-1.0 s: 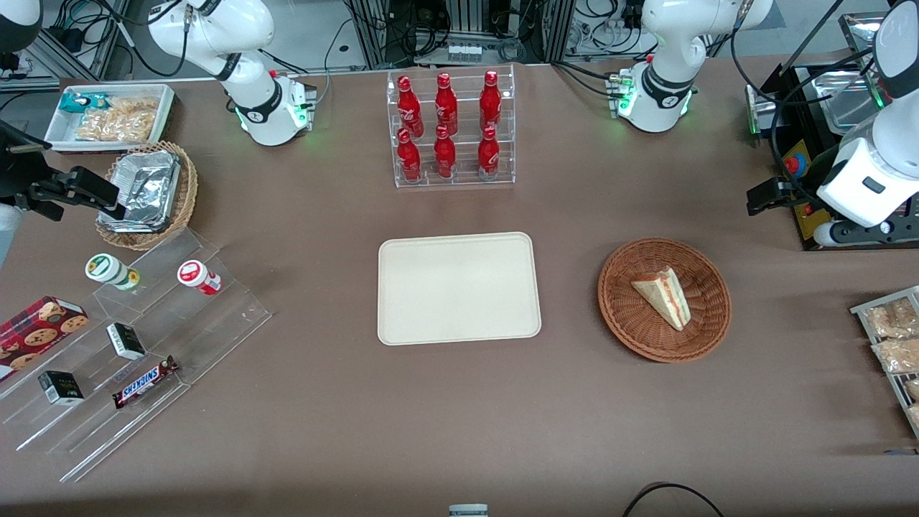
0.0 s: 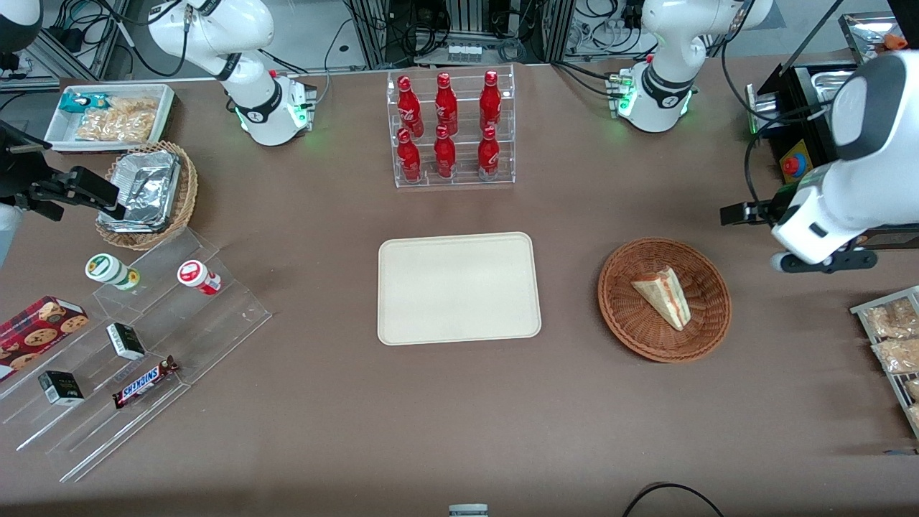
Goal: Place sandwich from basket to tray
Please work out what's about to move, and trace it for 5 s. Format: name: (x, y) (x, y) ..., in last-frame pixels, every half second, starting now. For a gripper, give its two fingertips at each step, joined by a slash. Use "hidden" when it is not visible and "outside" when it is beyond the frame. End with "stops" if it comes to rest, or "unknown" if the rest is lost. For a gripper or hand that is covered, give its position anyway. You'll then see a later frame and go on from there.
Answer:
wedge sandwich: (663, 297) (663, 297) (663, 297) (663, 297) (663, 297) (663, 297) (663, 297) (663, 297) (662, 292) (606, 294) (539, 300)
gripper: (726, 220)/(778, 216) (706, 244)/(754, 240) (690, 257)/(735, 249) (669, 268)/(711, 255) (662, 283)/(697, 264) (660, 292)/(689, 267) (653, 296)/(679, 271) (655, 293)/(671, 278) (659, 280)/(665, 276) (606, 270)/(612, 268) (538, 279)/(544, 277)

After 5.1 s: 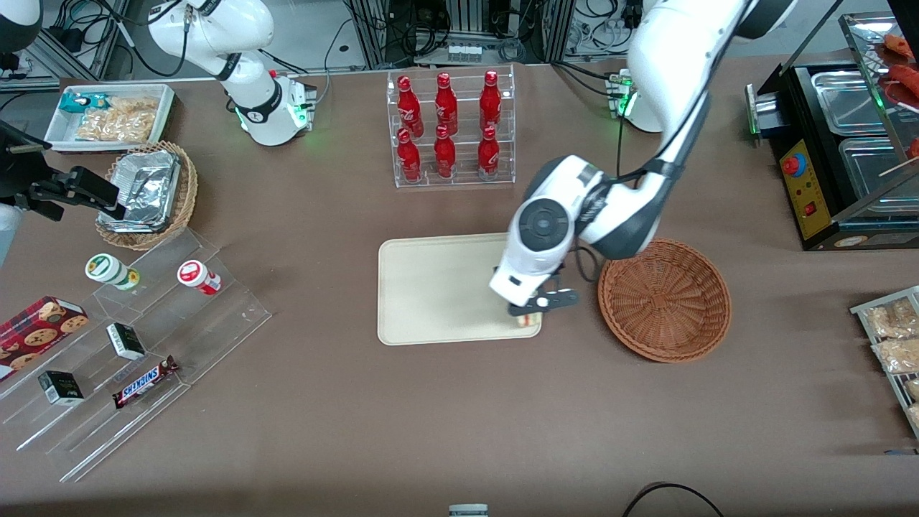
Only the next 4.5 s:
wedge sandwich: (524, 302) (475, 297) (459, 289) stops
gripper: (524, 278)/(531, 277) (471, 278)/(477, 277) (456, 272)/(462, 272) (452, 270)/(463, 268) (431, 275)/(470, 266) (462, 267)/(505, 254) (535, 272)/(579, 256) (608, 251)/(657, 243) (674, 223)/(727, 220) (725, 194)/(782, 195)

